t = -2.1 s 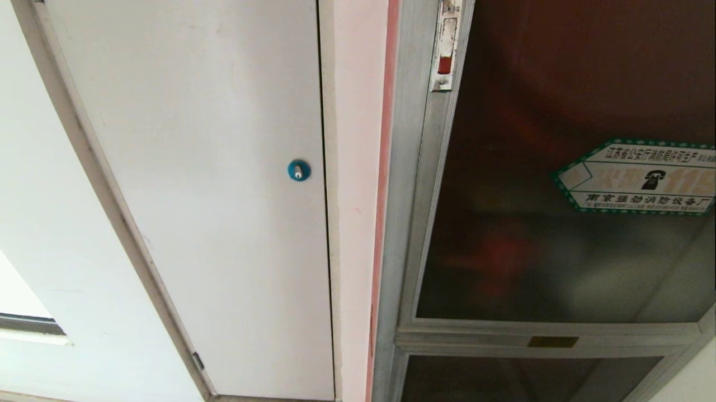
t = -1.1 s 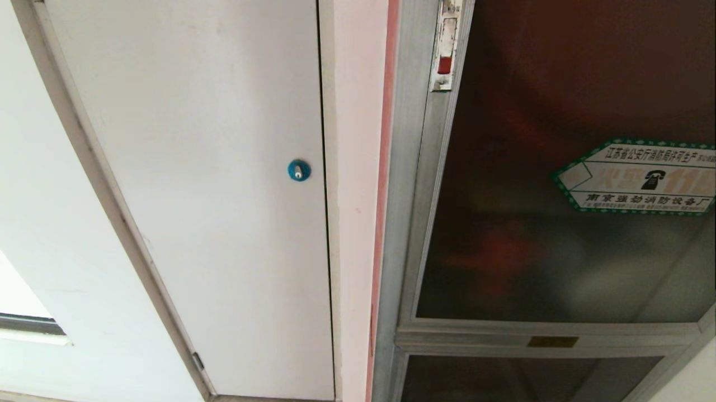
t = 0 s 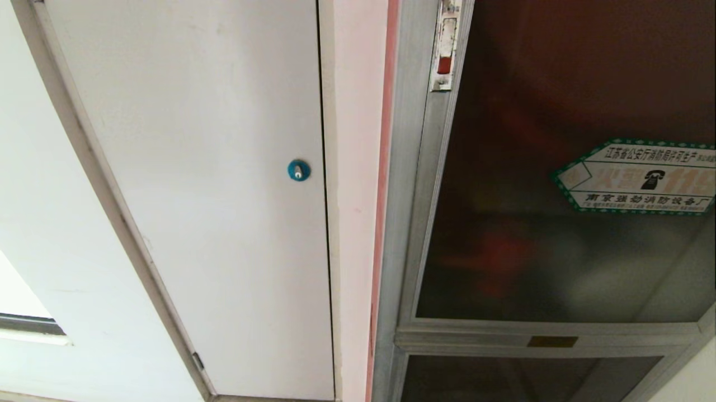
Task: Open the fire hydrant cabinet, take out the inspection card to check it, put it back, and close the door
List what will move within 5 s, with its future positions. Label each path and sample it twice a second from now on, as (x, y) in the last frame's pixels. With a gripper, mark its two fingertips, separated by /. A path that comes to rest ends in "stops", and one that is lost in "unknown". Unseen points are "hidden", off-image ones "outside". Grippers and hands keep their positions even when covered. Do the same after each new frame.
right gripper: outside outside (570, 97)/(574, 101) (482, 80)/(487, 84) (450, 69)/(454, 73) (444, 62)/(449, 66) (440, 58)/(444, 62) (437, 58)/(441, 61) (437, 70)/(441, 74) (472, 45)/(476, 50) (645, 35)/(649, 40)

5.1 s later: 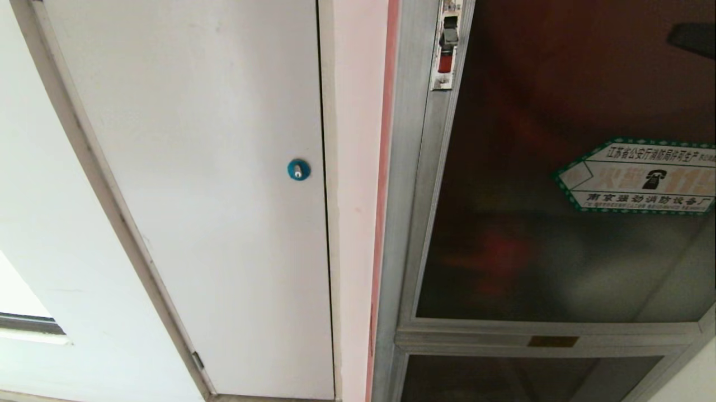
glass cabinet door with metal frame: (567, 173) (567, 173) (567, 173) (572, 179) (584, 192) stops
left gripper: outside outside outside outside outside outside outside (346, 32)/(342, 40) (455, 106)/(449, 114) (508, 143)/(501, 149) (532, 124)/(525, 130)

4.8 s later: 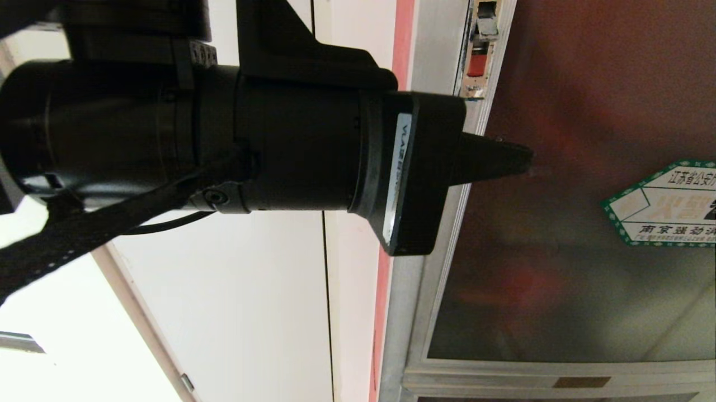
glass cabinet door with metal frame: (581, 192) (581, 192) (581, 192) (581, 192) (583, 193) (588, 200) (592, 207) stops
left gripper: (531, 156)/(525, 163) (532, 76)/(525, 81) (503, 65)/(495, 68) (499, 46)/(489, 39) (506, 44)/(496, 39) (523, 55)/(514, 51) (541, 66)/(532, 63) (540, 89)/(531, 86) (501, 135)/(494, 128) (432, 142)/(427, 136) (471, 133)/(464, 130)

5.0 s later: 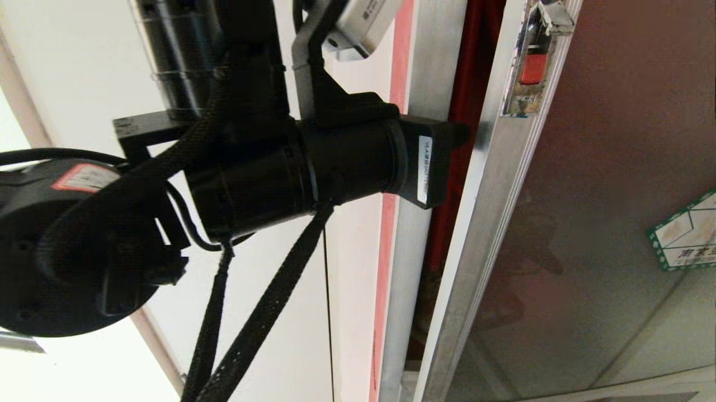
glass cabinet door with metal frame: (595, 212) (607, 218) (633, 239) (678, 321) (713, 391) hidden hidden hidden (713, 396) (712, 396) (702, 383)
left gripper: (471, 133)/(464, 130) (529, 170)/(522, 166) (582, 194)/(574, 188) (659, 254)/(649, 243) (703, 300)/(698, 286) (614, 253)/(599, 238) (292, 170)/(286, 161) (78, 186)/(70, 179) outside outside outside

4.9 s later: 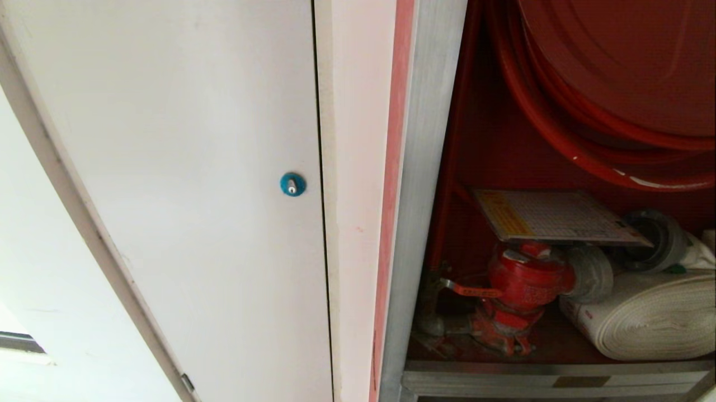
glass cabinet door with metal frame: (712, 395) (672, 342) (608, 211) (572, 161) (554, 145) (538, 130) stops
right gripper: outside outside outside outside outside outside outside (607, 58)/(612, 51) (419, 99)/(423, 96) (373, 109)/(379, 107) (394, 132)/(399, 130)

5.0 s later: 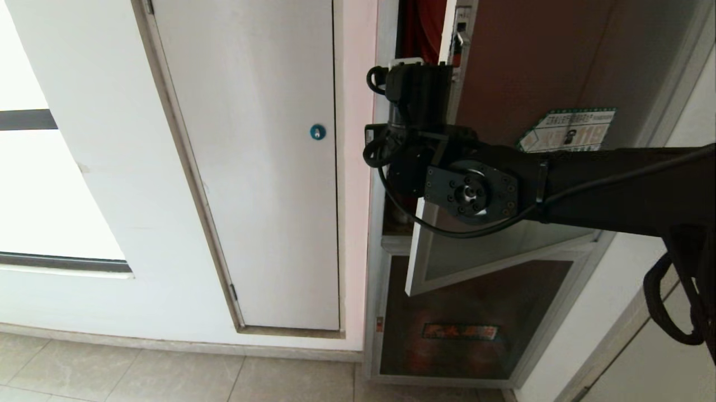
glass cabinet door with metal frame: (538, 130) (538, 130) (558, 134) (597, 160) (646, 204) (668, 208) (670, 195) (671, 192) (672, 191) (673, 186) (673, 182)
right gripper: (394, 132)/(399, 130) (409, 142)/(414, 140) (427, 145)/(433, 143) (485, 170)/(490, 166) outside outside outside outside outside outside outside

